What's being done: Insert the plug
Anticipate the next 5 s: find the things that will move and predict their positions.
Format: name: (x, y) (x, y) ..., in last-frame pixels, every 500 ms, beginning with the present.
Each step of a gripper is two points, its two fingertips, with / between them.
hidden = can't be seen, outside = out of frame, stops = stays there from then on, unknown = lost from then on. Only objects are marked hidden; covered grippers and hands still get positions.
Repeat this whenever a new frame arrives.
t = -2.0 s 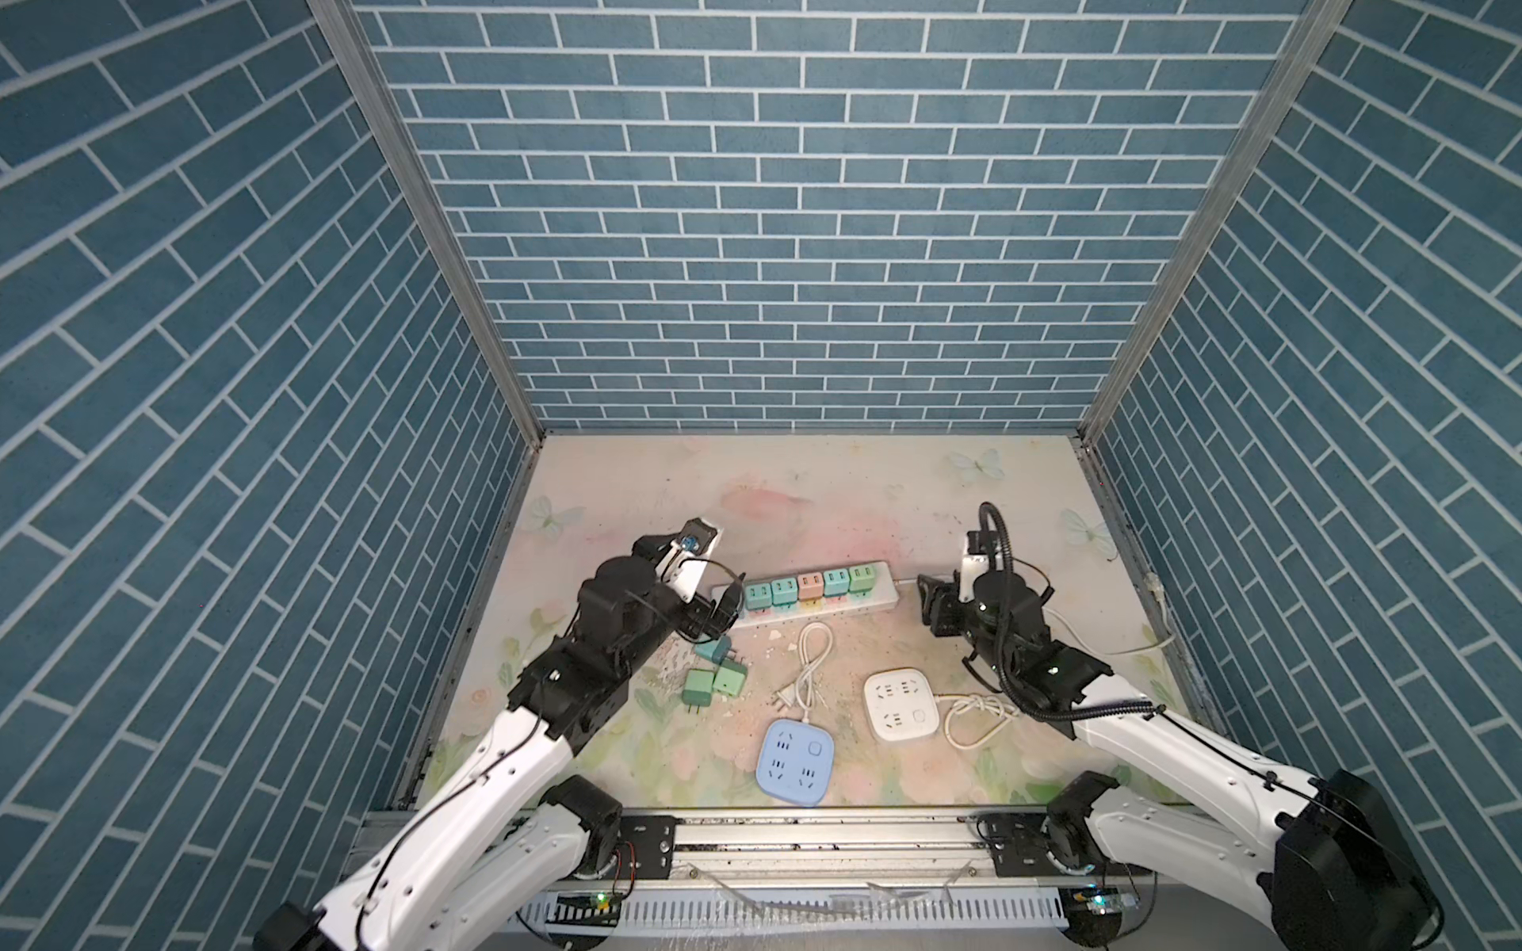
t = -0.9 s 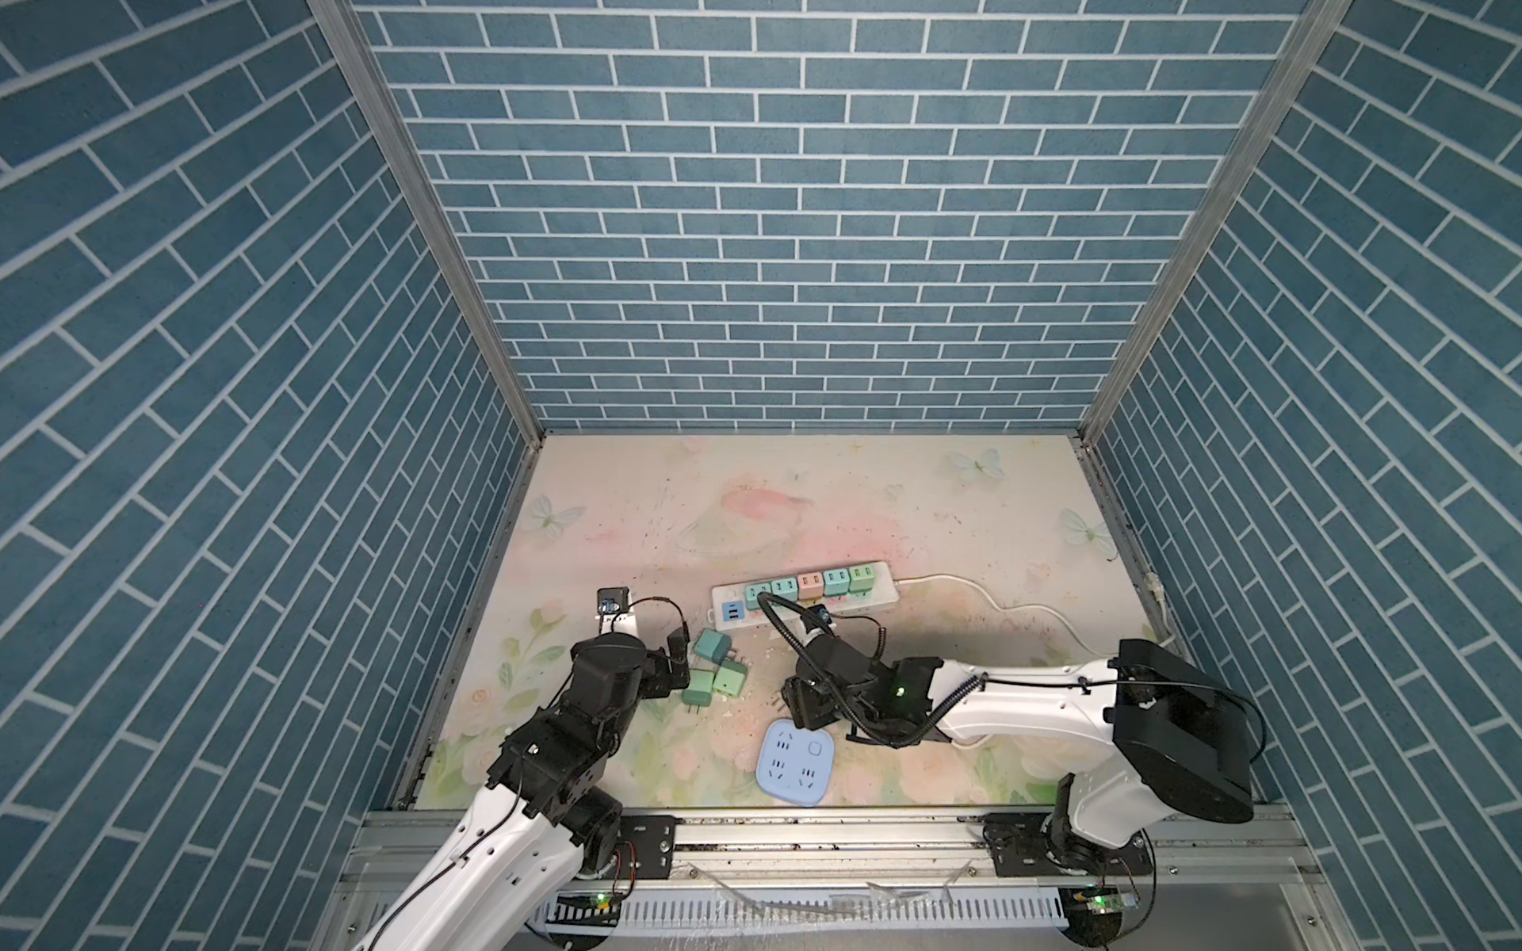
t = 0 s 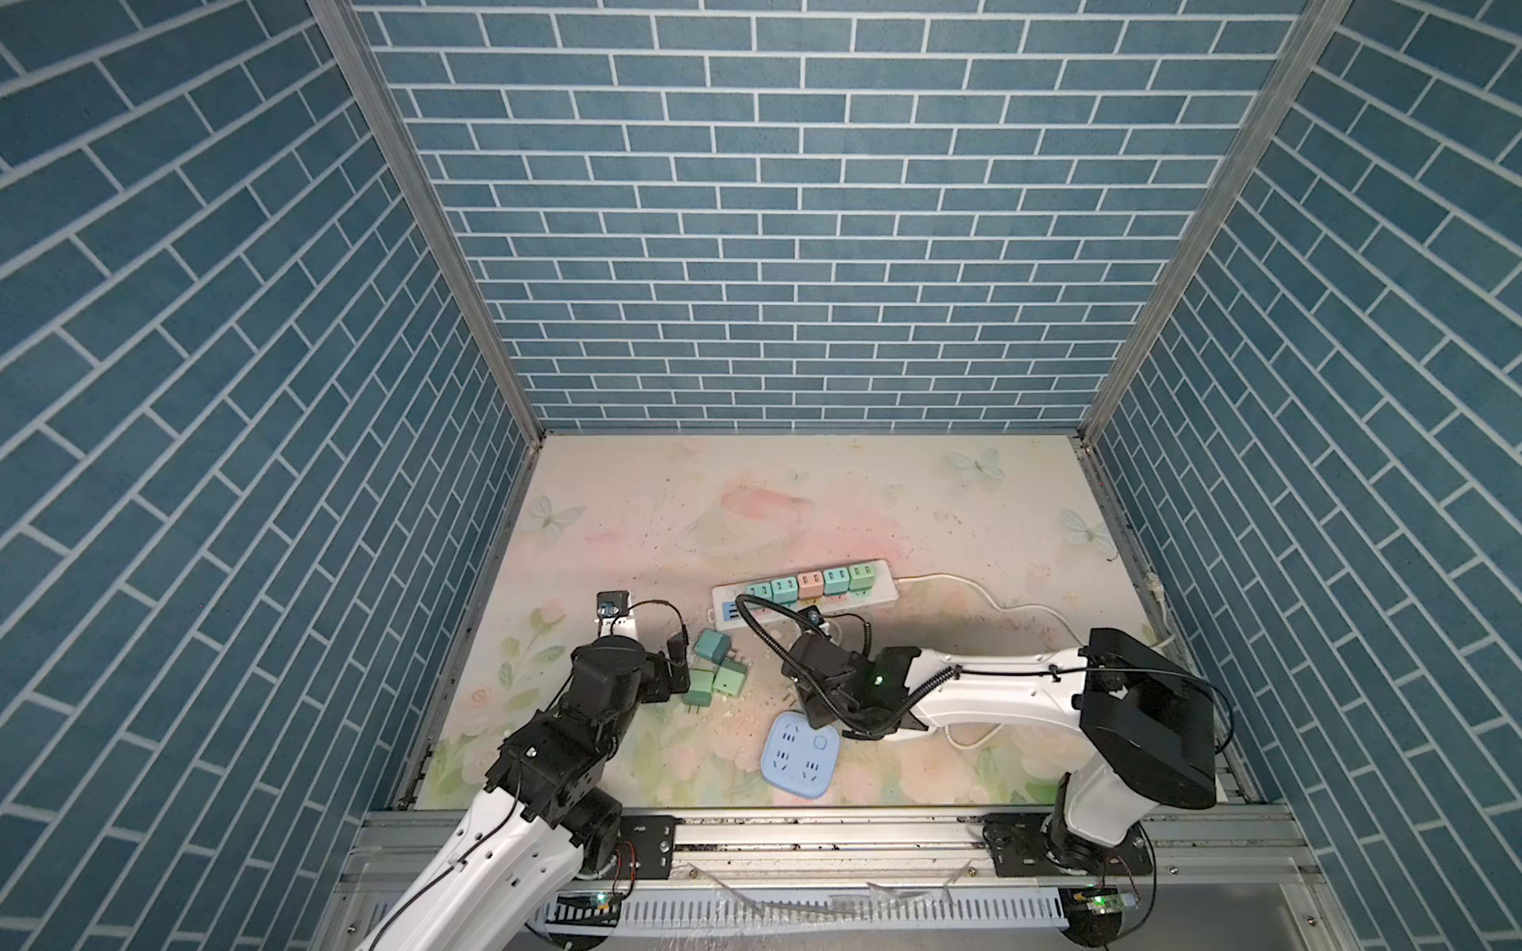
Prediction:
robot's left gripper: (617, 641)/(682, 637) (617, 641)/(682, 637) (614, 641)/(680, 636) (601, 648)/(667, 638) (593, 652)/(660, 640) (587, 653)/(655, 639) (573, 661)/(641, 641) stops
robot's right gripper: (815, 684)/(819, 682) (815, 658)/(818, 656) (822, 657)/(853, 641) (797, 650)/(826, 634) (756, 644)/(780, 628) (741, 643)/(761, 627) (721, 657)/(741, 640) (713, 656)/(733, 639) (745, 665)/(764, 648) (752, 673)/(771, 657) (743, 693)/(759, 680)

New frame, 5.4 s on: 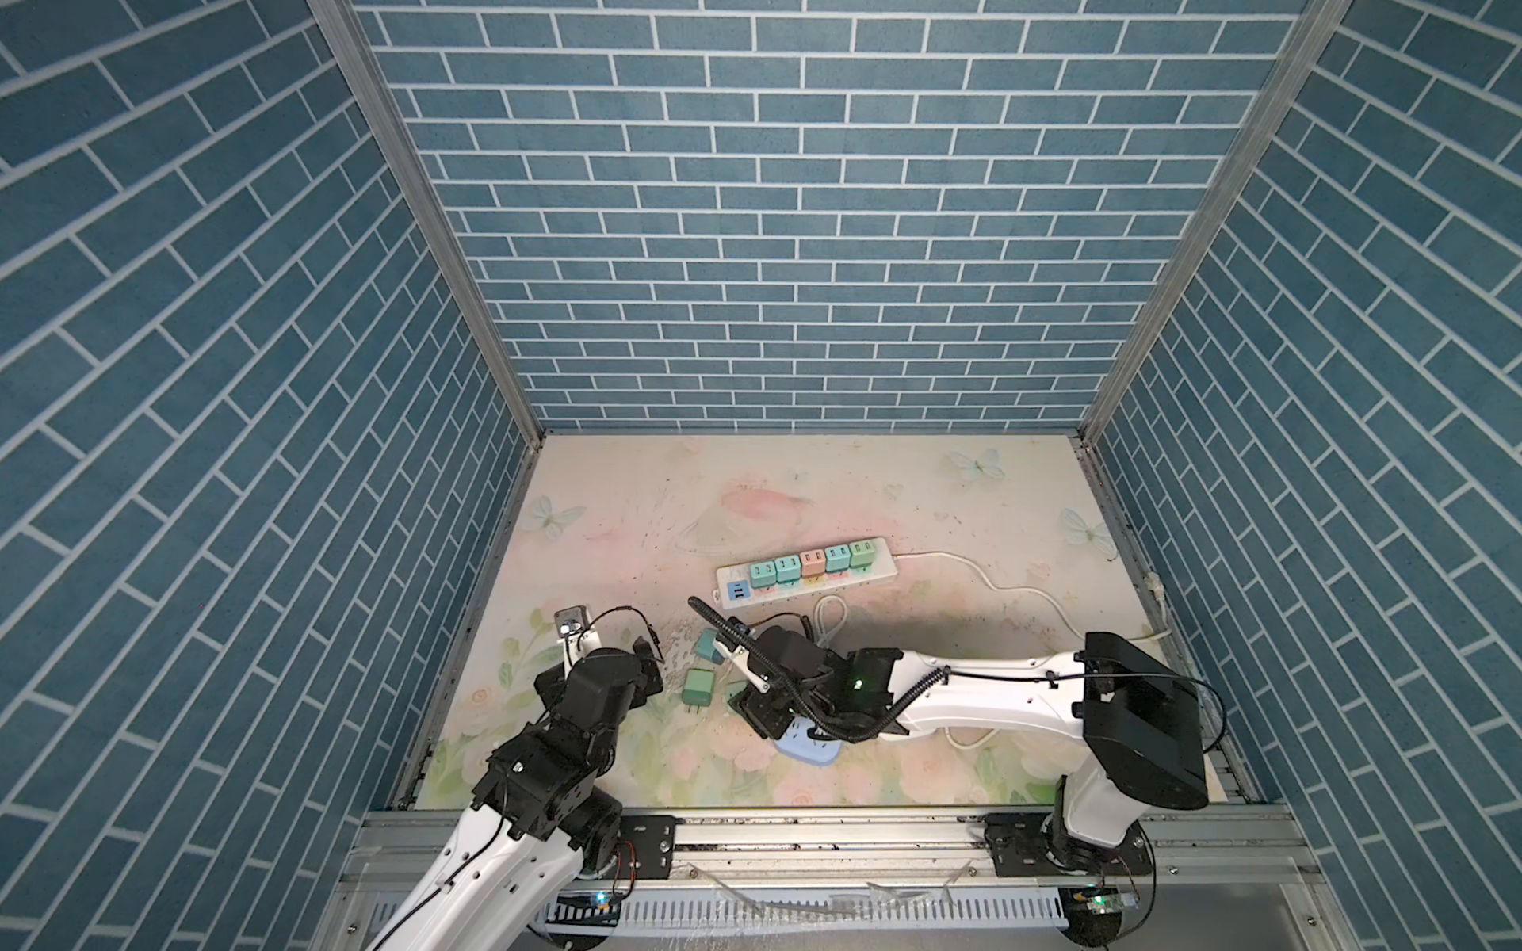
light green plug: (740, 697) hidden hidden (733, 689) (733, 689) (731, 689) (755, 659) (803, 632) (831, 614) (826, 622) (815, 639)
robot's left gripper: (573, 662)/(641, 642) (576, 661)/(644, 643) (581, 659)/(649, 642) (584, 657)/(651, 641) (584, 657)/(652, 641) (583, 657)/(651, 641) (575, 645)/(638, 618) (651, 638)/(704, 639) (745, 651)/(789, 675) (774, 652)/(816, 676) (762, 628)/(808, 654)
robot's right gripper: (731, 705)/(756, 672) (746, 740)/(767, 688) (745, 720)/(765, 671) (741, 708)/(751, 683) (738, 712)/(751, 681) (735, 708)/(746, 684) (757, 684)/(769, 659) (820, 650)/(838, 628) (835, 632)/(854, 611) (816, 637)/(834, 614) (808, 656)/(825, 630)

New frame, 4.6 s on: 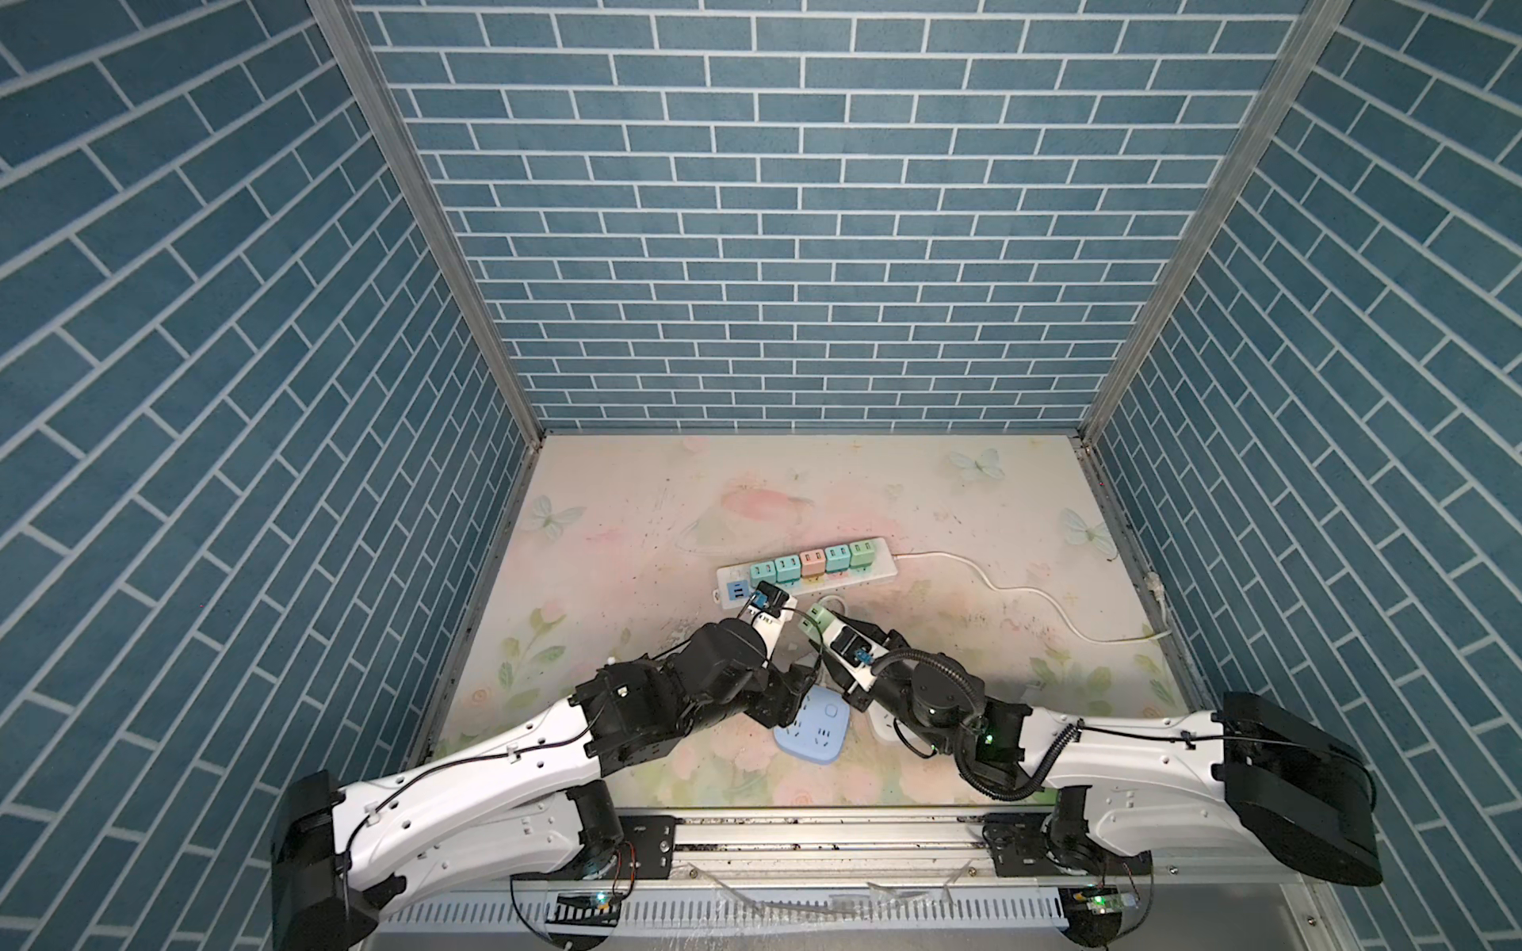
robot's left gripper: (774, 651)/(817, 674) (766, 627)/(811, 652) (782, 637)/(819, 660) (808, 639)/(824, 650) (794, 608)/(810, 619) (791, 564)/(804, 581) (784, 610)/(784, 630) (788, 667)/(785, 688) (784, 690)/(779, 710) (794, 696)/(791, 716) (821, 699)/(817, 720)
robot's right gripper: (813, 640)/(831, 616) (805, 660)/(821, 633) (800, 667)/(815, 639) (800, 664)/(816, 636) (817, 665)/(850, 621) (923, 589)/(977, 575) (956, 584)/(1014, 583) stops

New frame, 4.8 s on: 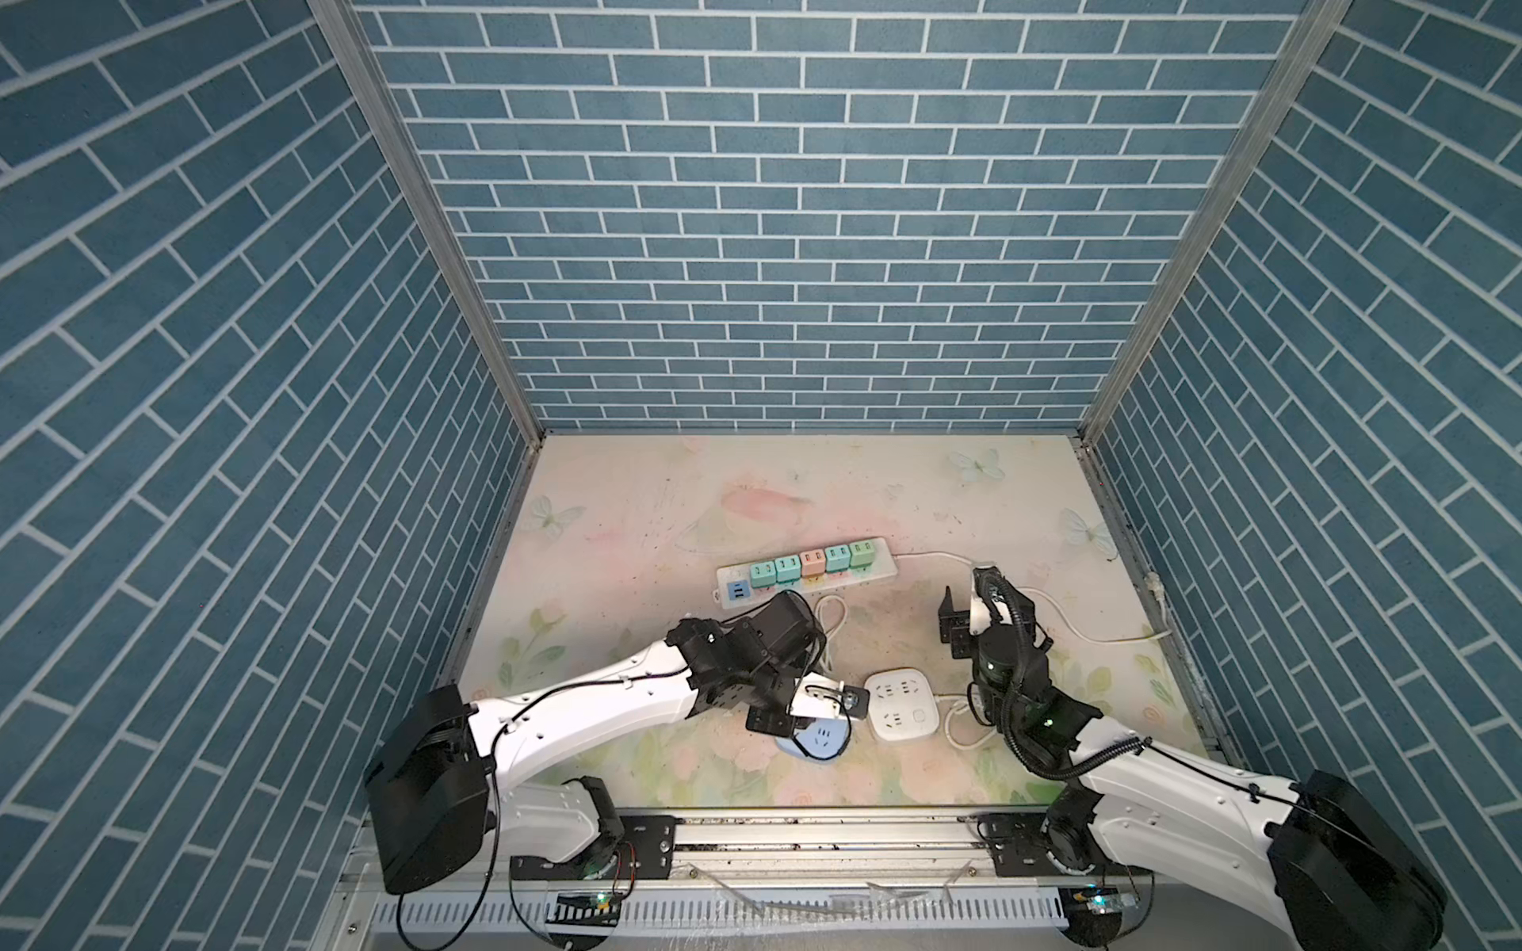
robot's left gripper: (815, 697)/(811, 718) (823, 703)/(818, 724) (825, 710)/(820, 731) (829, 712)/(823, 732) (831, 718)/(826, 738) (834, 719)/(829, 739) (836, 719)/(831, 738) (846, 714)/(843, 733) (841, 690)/(833, 752) (842, 619)/(850, 692) (740, 582)/(801, 615)

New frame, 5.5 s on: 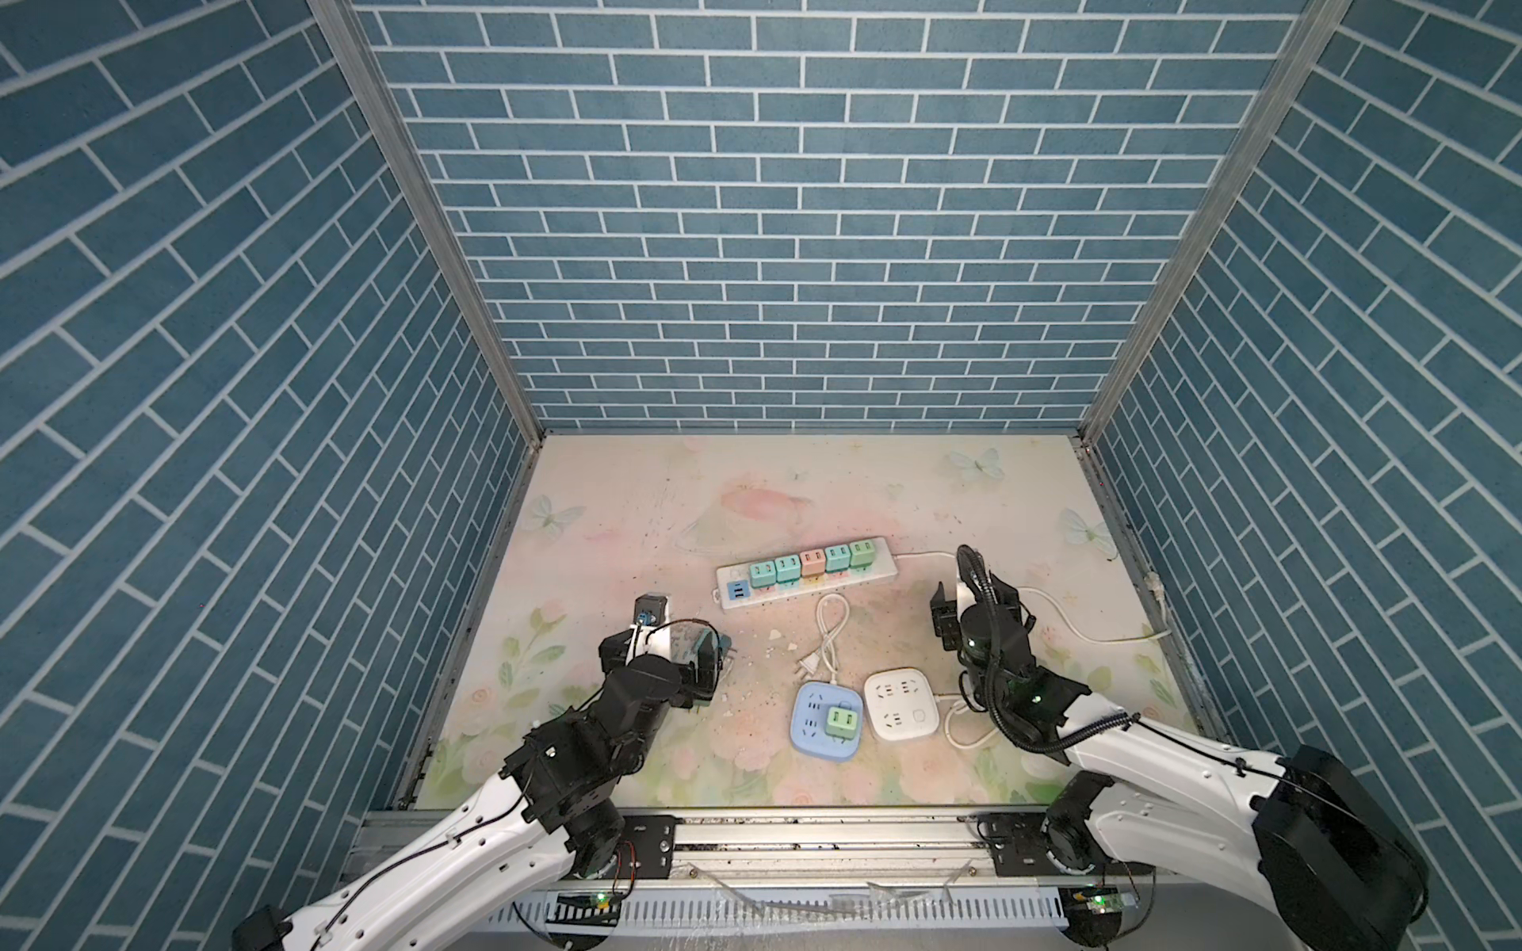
robot's left gripper: (643, 628)/(710, 636) (628, 634)/(696, 640) (622, 638)/(691, 642) (613, 642)/(681, 644) (608, 644)/(677, 645) (577, 659)/(643, 642) (592, 659)/(656, 644) stops
robot's right gripper: (943, 585)/(991, 579) (878, 581)/(920, 566) (815, 591)/(850, 569) (803, 601)/(832, 580) (780, 615)/(804, 593) (750, 643)/(771, 620) (731, 643)/(751, 620) (723, 646)/(744, 622) (710, 648)/(732, 623) (700, 665)/(724, 635) (703, 666)/(723, 641)

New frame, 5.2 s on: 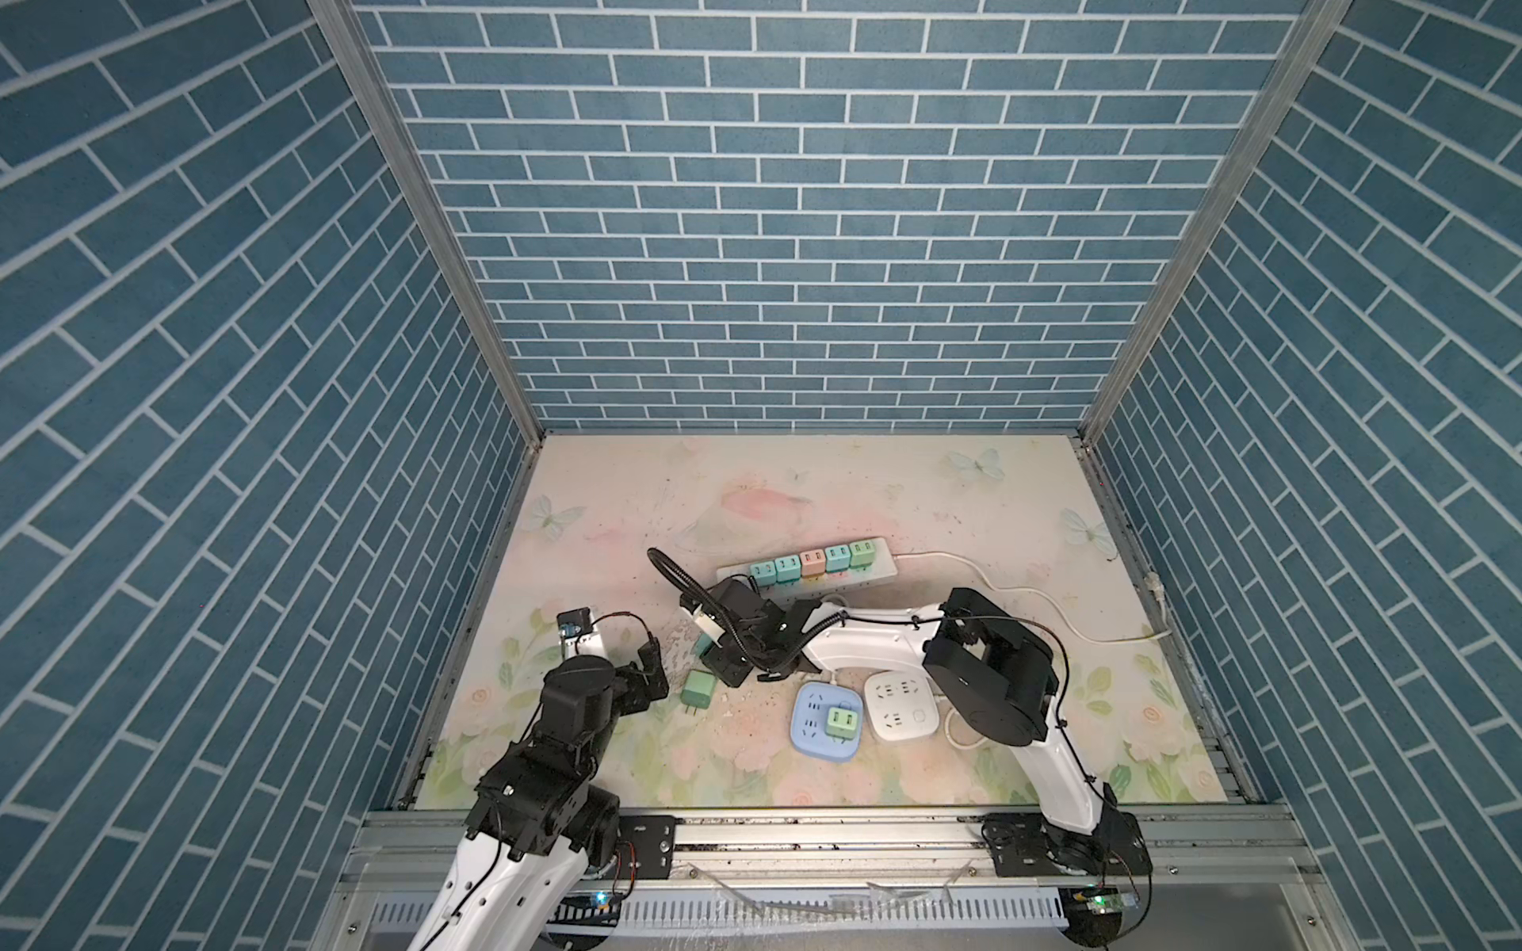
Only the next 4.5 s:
teal plug: (709, 647) (709, 647) (721, 654) (768, 635) (811, 625) (805, 626) (800, 627) (790, 635) (775, 649) (775, 651)
robot's left gripper: (592, 657)/(656, 643) (592, 657)/(657, 643) (593, 658)/(658, 644) (591, 658)/(654, 642) (637, 647)/(691, 643) (686, 636)/(725, 643) (716, 637)/(751, 650) (739, 630)/(772, 646) (759, 641)/(788, 658) (778, 641)/(791, 649)
robot's right gripper: (703, 666)/(722, 641) (697, 664)/(717, 640) (713, 667)/(729, 647) (759, 646)/(777, 625) (805, 638)/(824, 616) (815, 633)/(834, 611) (799, 631)/(818, 606) (777, 654)/(792, 626) (763, 668)/(776, 637) (761, 669)/(774, 638)

